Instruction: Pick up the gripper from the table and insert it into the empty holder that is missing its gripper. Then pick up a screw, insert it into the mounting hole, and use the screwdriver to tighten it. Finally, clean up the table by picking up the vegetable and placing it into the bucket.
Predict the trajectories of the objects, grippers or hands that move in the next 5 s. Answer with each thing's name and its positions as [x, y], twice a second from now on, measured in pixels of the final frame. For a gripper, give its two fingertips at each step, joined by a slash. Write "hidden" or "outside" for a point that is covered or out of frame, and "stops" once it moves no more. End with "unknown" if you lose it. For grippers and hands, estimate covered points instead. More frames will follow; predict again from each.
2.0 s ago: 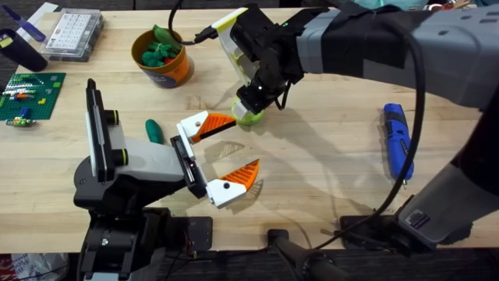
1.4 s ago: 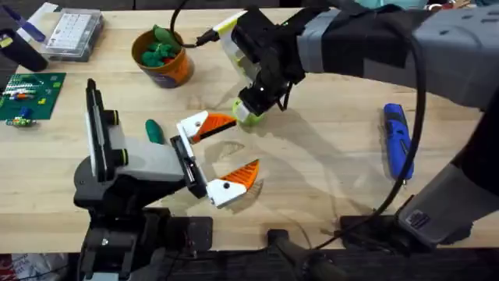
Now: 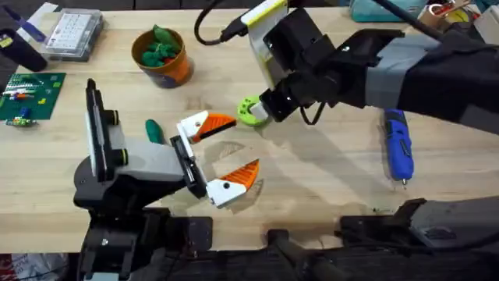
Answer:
robot's right gripper: [260, 108]/[271, 99] [258, 115]/[268, 106] [255, 111]/[266, 103] [261, 108]/[264, 106] [263, 107]/[263, 107] [264, 100]/[264, 100] [267, 81]/[267, 81] [241, 75]/[241, 75] [202, 114]/[202, 114] [185, 124]/[185, 124] [189, 121]/[189, 121]

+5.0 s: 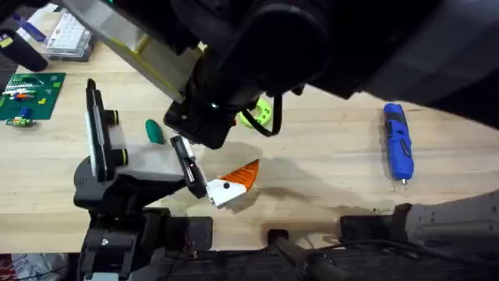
robot's right gripper: [189, 121]/[189, 121] [190, 118]/[190, 118] [190, 121]/[190, 121] [190, 120]/[190, 120] [189, 110]/[189, 110] [189, 117]/[189, 117] [193, 121]/[193, 121] [193, 122]/[193, 122] [197, 122]/[197, 122] [202, 126]/[202, 126] [197, 133]/[205, 123]

